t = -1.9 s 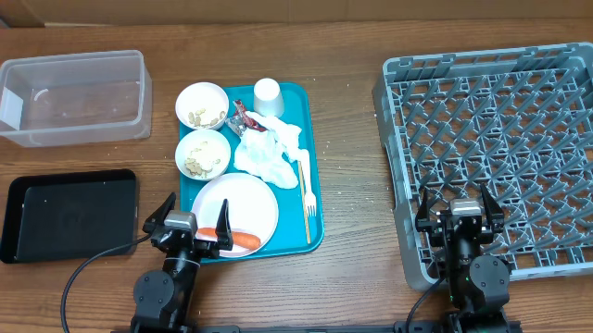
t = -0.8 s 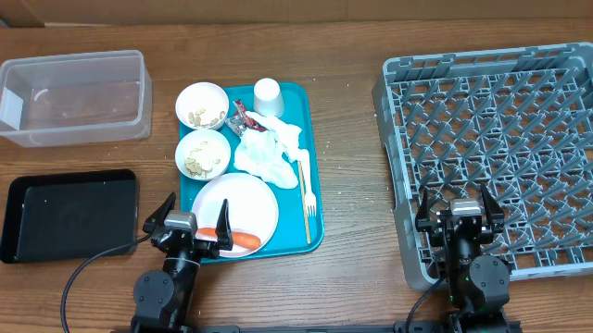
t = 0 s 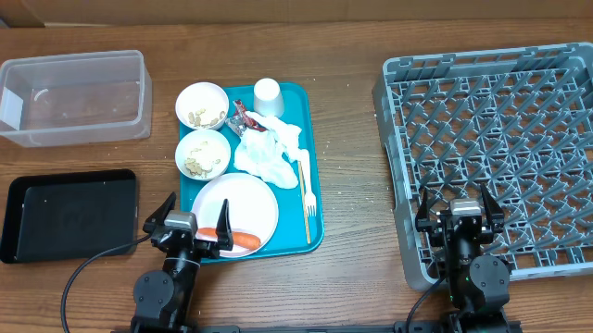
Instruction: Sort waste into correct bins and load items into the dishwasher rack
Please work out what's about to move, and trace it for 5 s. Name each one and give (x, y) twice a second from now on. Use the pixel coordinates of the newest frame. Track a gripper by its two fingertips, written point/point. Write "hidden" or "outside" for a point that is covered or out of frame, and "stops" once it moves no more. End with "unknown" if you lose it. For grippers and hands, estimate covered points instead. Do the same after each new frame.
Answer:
white bowl: (203, 154) (203, 154) (203, 154) (203, 154) (203, 154) (203, 154) (203, 154) (203, 154) (202, 152) (199, 149) (189, 141)
robot's left gripper: (177, 194)/(226, 201) (194, 186)/(239, 202) (186, 181)/(234, 191) (193, 134)/(243, 139) (201, 135)/(247, 128) (212, 149)/(255, 143) (208, 159)/(245, 156) (217, 161)/(235, 160) (225, 159)/(229, 159) (225, 146)/(225, 146) (214, 134)/(215, 134)

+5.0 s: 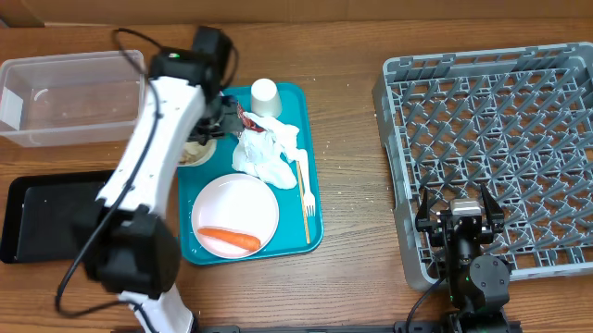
white bowl: (189, 141) (109, 152) (93, 181) (76, 201) (86, 185) (82, 191) (76, 190) (74, 184) (75, 181) (72, 179) (82, 184)
robot's left gripper: (214, 134)/(215, 134) (132, 130)/(132, 130) (98, 161)/(99, 161) (74, 184)/(74, 183) (79, 172)/(79, 172) (71, 177)/(71, 177) (62, 178)/(62, 178) (57, 173)/(57, 173) (57, 173)/(57, 173) (58, 172)/(58, 172) (69, 175)/(69, 175)

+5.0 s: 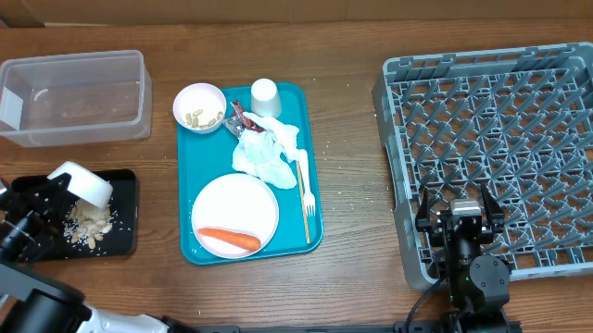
white bowl: (82, 184) (108, 158) (169, 153) (198, 156) stops
robot's left gripper: (69, 175)/(69, 175) (123, 147)/(123, 147) (204, 138)/(204, 138) (222, 147)/(222, 147) (219, 148)/(222, 148) (208, 109)/(228, 105) (205, 103)/(225, 104) (208, 112)/(228, 116) (211, 111)/(230, 117) (214, 116)/(228, 120) (221, 116)/(222, 116)

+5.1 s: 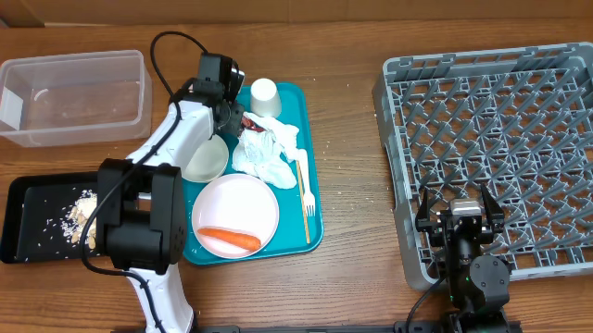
pink bowl: hidden (192, 85) (113, 111) (73, 169) (91, 185) (95, 183) (95, 178) (96, 177) (92, 174) (90, 174) (114, 143)
robot's left gripper: (221, 114)/(221, 114) (220, 82)/(220, 82) (138, 103)/(139, 103) (85, 143)/(85, 143) (91, 168)/(91, 168) (90, 165)/(89, 165) (80, 166)/(80, 166) (80, 166)/(80, 165) (69, 165)/(69, 165) (67, 166)/(67, 166) (101, 142)/(101, 142)

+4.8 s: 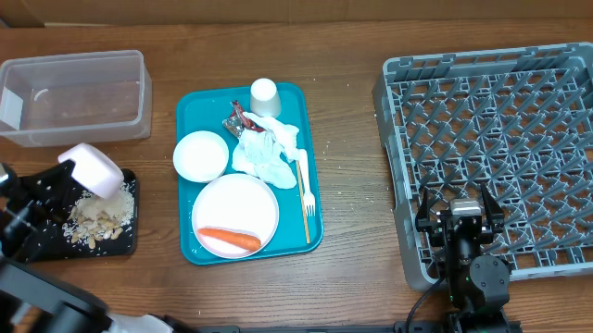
pink bowl: (92, 169) (148, 104) (191, 68) (200, 85) (209, 102) (213, 106) stops
robot's left gripper: (73, 162)/(73, 162) (159, 99)/(159, 99) (222, 75)/(222, 75) (221, 87)/(222, 87) (219, 97)/(227, 97) (215, 95)/(234, 95) (201, 135)/(240, 134) (235, 204)/(270, 194) (223, 244)/(259, 207) (225, 251)/(244, 208) (225, 253)/(241, 211)

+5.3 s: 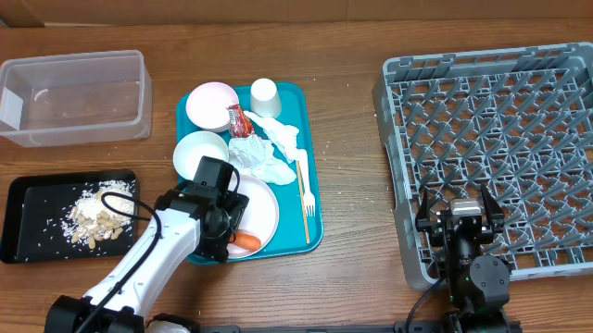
orange carrot: (230, 238) (230, 238) (234, 225) (234, 228) (236, 222) (202, 204) (167, 187) (133, 192) (99, 203) (80, 216) (82, 227)
robot's left gripper: (225, 248)/(239, 210) (225, 248)/(239, 211) (235, 241)/(246, 204) (236, 236)/(244, 208) (238, 227)/(241, 217) (237, 213)/(241, 205) (177, 186)/(181, 177) (87, 209)/(87, 198) (65, 207)/(66, 197) (78, 224)/(79, 200) (77, 229)/(81, 196)

